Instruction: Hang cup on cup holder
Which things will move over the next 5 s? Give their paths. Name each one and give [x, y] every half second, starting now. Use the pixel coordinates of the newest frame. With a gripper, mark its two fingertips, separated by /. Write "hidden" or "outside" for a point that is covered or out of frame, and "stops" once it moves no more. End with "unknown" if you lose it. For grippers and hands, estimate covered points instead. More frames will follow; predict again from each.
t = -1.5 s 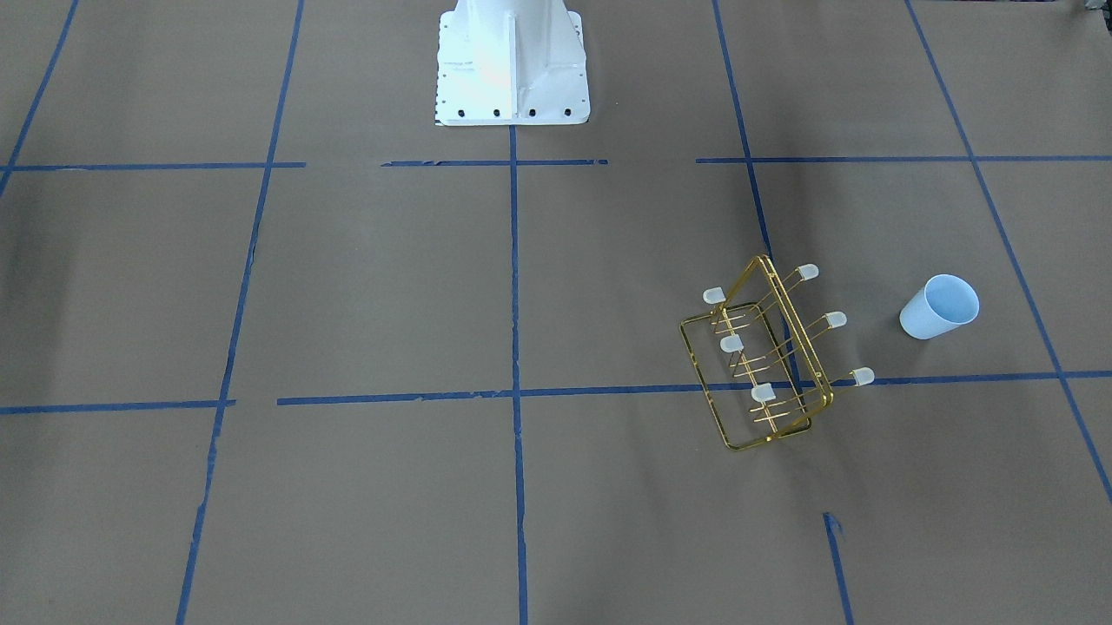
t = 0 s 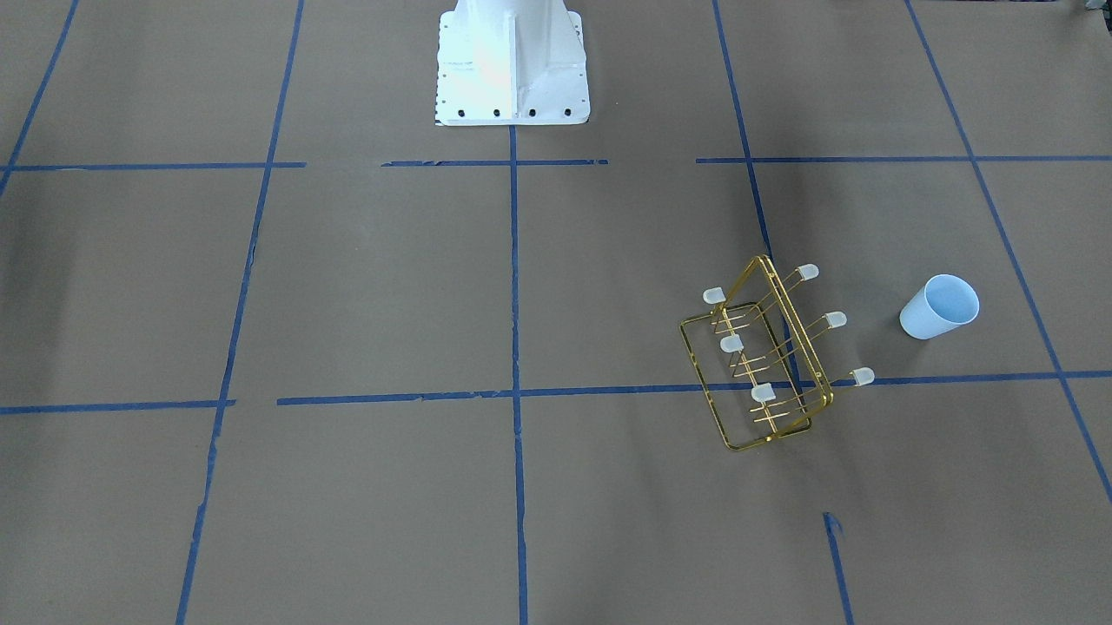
robot's left gripper: outside outside outside outside/[1075, 269] [1057, 298]/[982, 295] [1022, 255]/[956, 258] [994, 241]/[933, 250] [968, 253]/[912, 262] [961, 271]/[905, 282] [949, 285]/[895, 296] [963, 296]/[907, 310]

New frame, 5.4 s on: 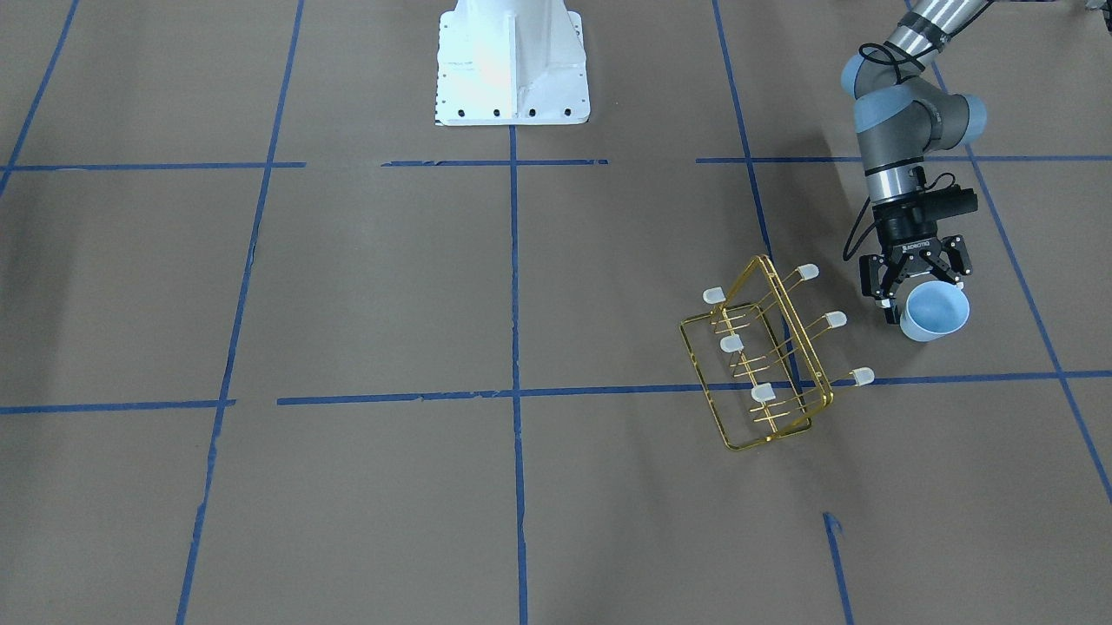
light blue cup: [933, 312] [939, 311] [938, 312] [936, 313] [935, 314] [940, 307] [952, 284] [970, 257] [996, 237] [998, 226] [999, 215]
robot's left gripper: [954, 309]/[897, 322] [961, 314]/[906, 326] [963, 315]/[908, 328] [960, 318]/[907, 330] [951, 323]/[904, 334] [947, 324]/[907, 331] [980, 295]/[928, 302] [996, 272]/[935, 284] [1040, 248]/[975, 268] [1096, 215]/[1048, 247] [1082, 202]/[1057, 230]

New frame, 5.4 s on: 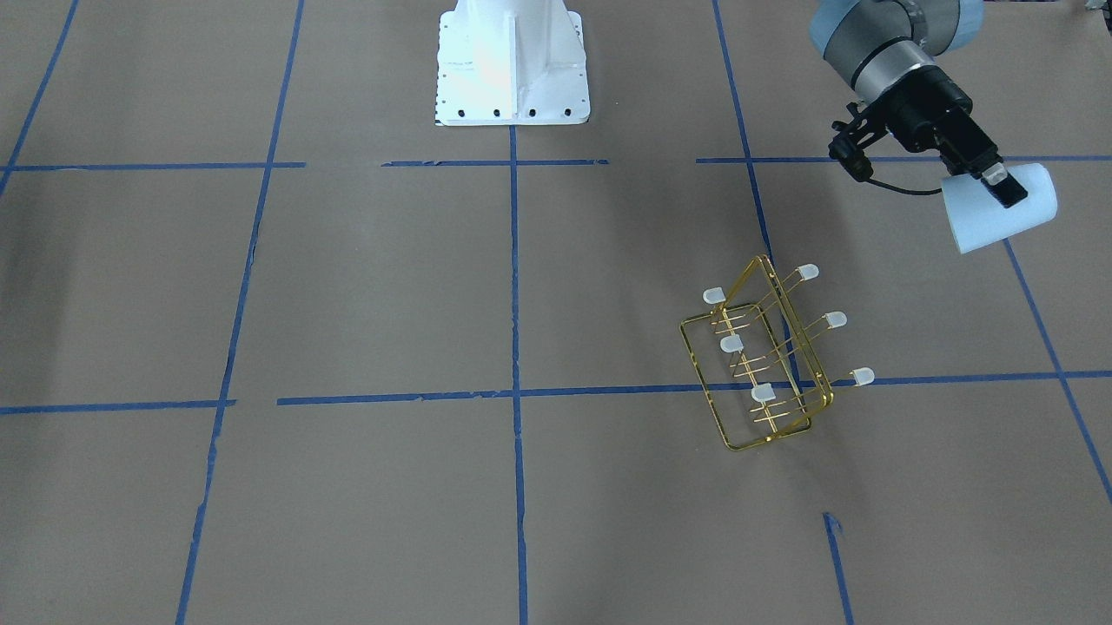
light blue cup: [999, 207] [945, 222] [890, 237] [855, 250] [838, 260] [828, 267] [818, 274] [809, 279] [804, 284] [798, 288] [796, 290]
robot's left gripper: [1018, 200]/[1022, 218] [942, 213]/[967, 222] [882, 233]/[912, 241] [853, 249]/[885, 256] [838, 257]/[870, 264] [822, 270]/[854, 277] [815, 274]/[846, 281] [810, 276]/[840, 283] [800, 269]/[840, 280] [804, 263]/[844, 276] [852, 226]/[884, 247]

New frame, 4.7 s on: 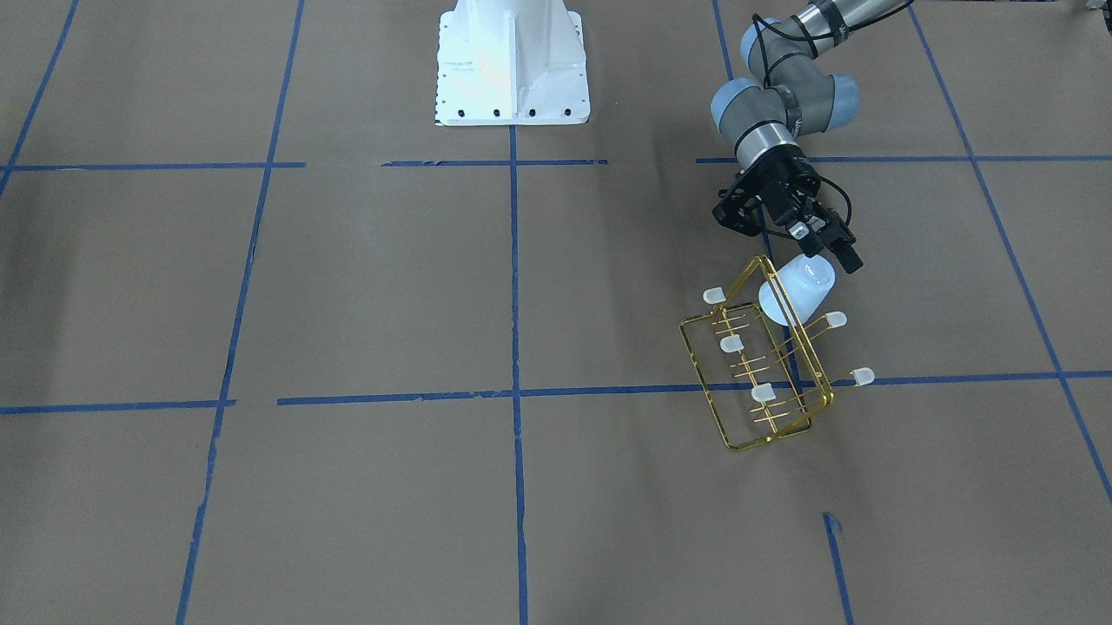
robot's left gripper: [817, 253]/[854, 268] [881, 207]/[900, 237] [913, 211]/[879, 247] [909, 233]/[844, 253] [907, 230]/[835, 235] [890, 231]/[824, 212] [975, 235]/[910, 203] outside/[1054, 220] outside outside outside

